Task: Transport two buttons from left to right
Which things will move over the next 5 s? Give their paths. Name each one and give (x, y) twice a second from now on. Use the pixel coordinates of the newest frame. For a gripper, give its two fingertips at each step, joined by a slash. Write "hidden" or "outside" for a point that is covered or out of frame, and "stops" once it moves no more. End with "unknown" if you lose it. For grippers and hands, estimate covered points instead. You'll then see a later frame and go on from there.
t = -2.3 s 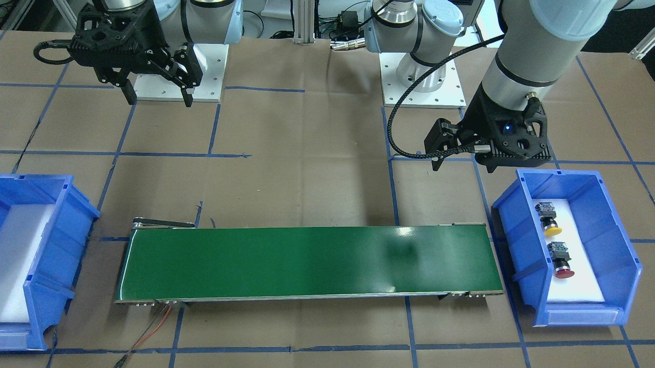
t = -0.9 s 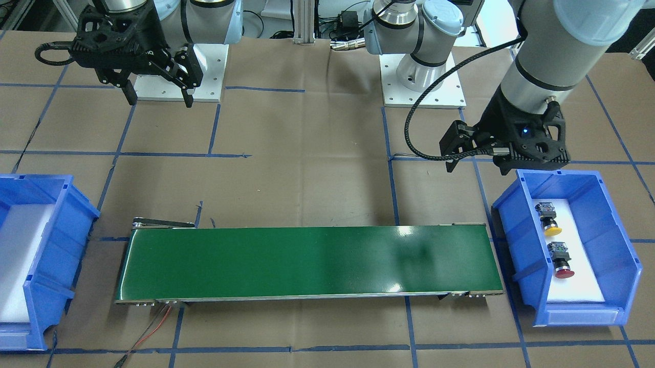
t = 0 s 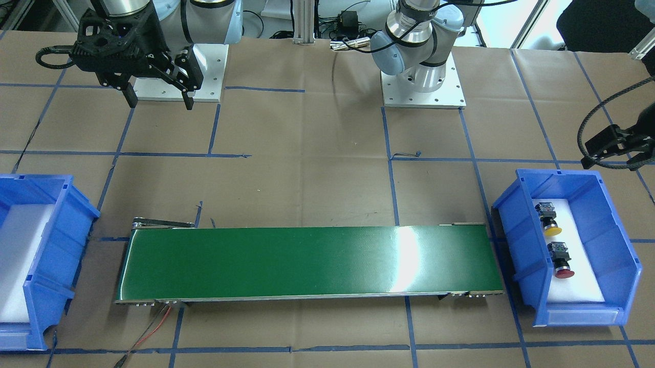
yellow push button: (549, 219) (549, 219) (549, 219) (549, 219) (549, 219) (555, 218) (571, 217) (600, 206) (591, 211) (547, 229) (464, 247)
robot's left gripper: (627, 168)/(584, 166) (626, 178)/(586, 177) (598, 200)/(561, 200) (574, 214)/(540, 213) (560, 217)/(528, 217) (553, 219)/(535, 219) (568, 217)/(552, 217) (598, 203)/(581, 203) (608, 208)/(589, 206) (546, 226)/(525, 222) (467, 242)/(447, 239)

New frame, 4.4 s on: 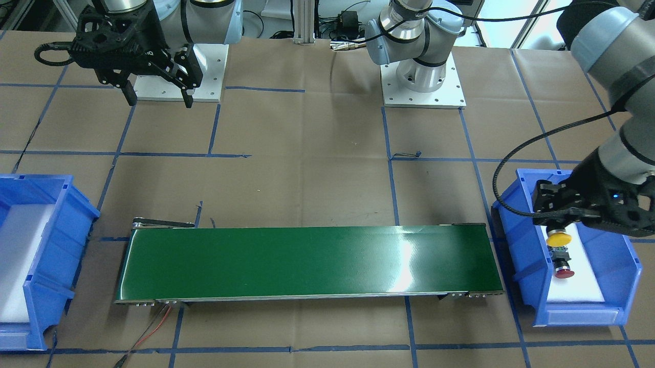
yellow push button: (556, 227) (473, 245) (446, 256) (433, 262) (426, 262) (420, 261) (411, 261) (402, 261) (393, 261) (383, 262) (374, 262)
robot's left gripper: (556, 225)/(534, 220) (472, 240)/(452, 237) (448, 256)/(430, 253) (443, 259)/(425, 256) (460, 254)/(421, 250) (480, 222)/(434, 216) (487, 197)/(439, 192) (525, 201)/(478, 197) (590, 201)/(545, 197) (618, 212)/(574, 207) (622, 240)/(580, 236)

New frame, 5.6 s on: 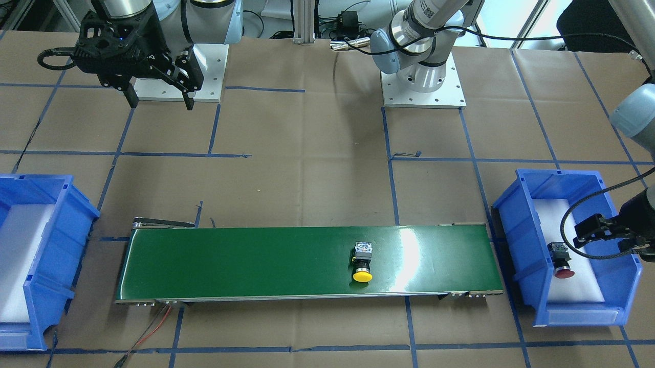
yellow push button: (362, 262) (352, 262) (342, 263) (331, 263) (321, 263) (311, 264) (300, 264) (289, 264) (279, 264) (268, 264) (256, 265)
red push button: (560, 260) (560, 260) (560, 260) (561, 259) (564, 258) (568, 256) (579, 242) (596, 218) (578, 214) (533, 222) (489, 227)
robot's left gripper: (618, 248)/(577, 244) (615, 256)/(574, 252) (598, 267)/(559, 263) (582, 263)/(545, 260) (570, 261)/(542, 259) (567, 259)/(551, 259) (588, 242)/(571, 241) (609, 208)/(591, 207) (587, 212)/(568, 213) (514, 217)/(494, 219) (485, 220)/(465, 222)
robot's right gripper: (191, 109)/(140, 107) (191, 110)/(140, 107) (191, 111)/(141, 108) (191, 110)/(141, 108) (191, 110)/(140, 108) (190, 109)/(140, 106) (190, 108)/(139, 106) (190, 109)/(139, 106) (190, 109)/(140, 107) (190, 112)/(140, 110) (190, 125)/(140, 122)

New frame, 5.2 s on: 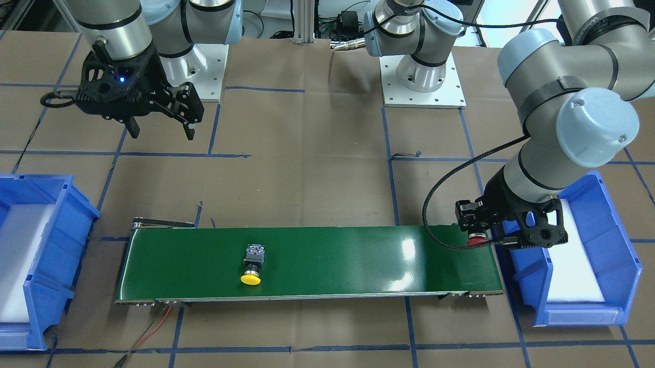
yellow push button: (253, 265) (242, 265) (230, 265) (219, 265) (207, 266) (200, 266) (178, 264) (112, 255) (57, 246) (29, 240) (2, 234)
red push button: (475, 229) (461, 241) (448, 252) (437, 256) (426, 256) (415, 256) (405, 256) (394, 256) (383, 257) (374, 257) (365, 257)
robot's left gripper: (482, 225)/(463, 227) (465, 245)/(448, 248) (461, 251)/(439, 254) (482, 228)/(442, 234) (485, 188)/(441, 193) (477, 167)/(430, 169) stops
robot's right gripper: (191, 138)/(141, 136) (193, 177)/(144, 175) (201, 226)/(154, 223) (212, 260)/(167, 258) (217, 267)/(174, 264) (219, 265)/(179, 262) (207, 264)/(188, 262) (167, 260)/(147, 258) (60, 242)/(36, 238) outside (16, 231)/outside

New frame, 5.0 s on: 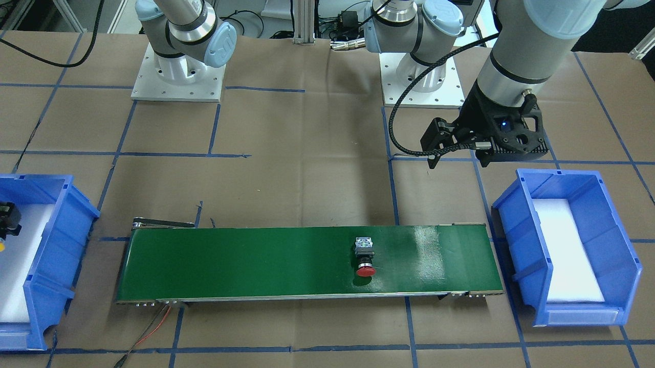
yellow push button: (1, 234) (14, 234) (26, 233) (37, 233) stops
red push button: (364, 257) (354, 257) (344, 257) (333, 258) (324, 258) (315, 258) (304, 258) (294, 258) (284, 259) (273, 259) (262, 259)
robot's right gripper: (17, 231)/outside (39, 234)/(20, 233) (49, 232)/(31, 231) (50, 230)/(10, 228) (14, 227)/outside outside (57, 236)/outside (138, 215)/(84, 207) (192, 205)/(141, 197) (201, 209)/(151, 202) (204, 222)/(155, 216)

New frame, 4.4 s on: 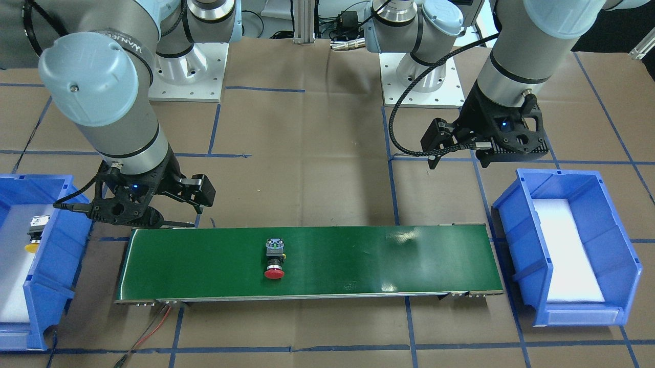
red push button: (274, 259) (264, 259) (253, 259) (242, 260) (231, 260) (220, 261) (209, 261) (199, 261) (172, 261) (97, 257) (41, 255)
robot's right gripper: (200, 208)/(150, 201) (203, 220)/(155, 213) (204, 236)/(156, 230) (211, 238)/(165, 232) (219, 233)/(175, 230) (224, 240)/(181, 240) (226, 256)/(184, 256) (224, 256)/(184, 256) (208, 250)/(180, 249) (156, 244)/(135, 243) (43, 243)/(19, 243)

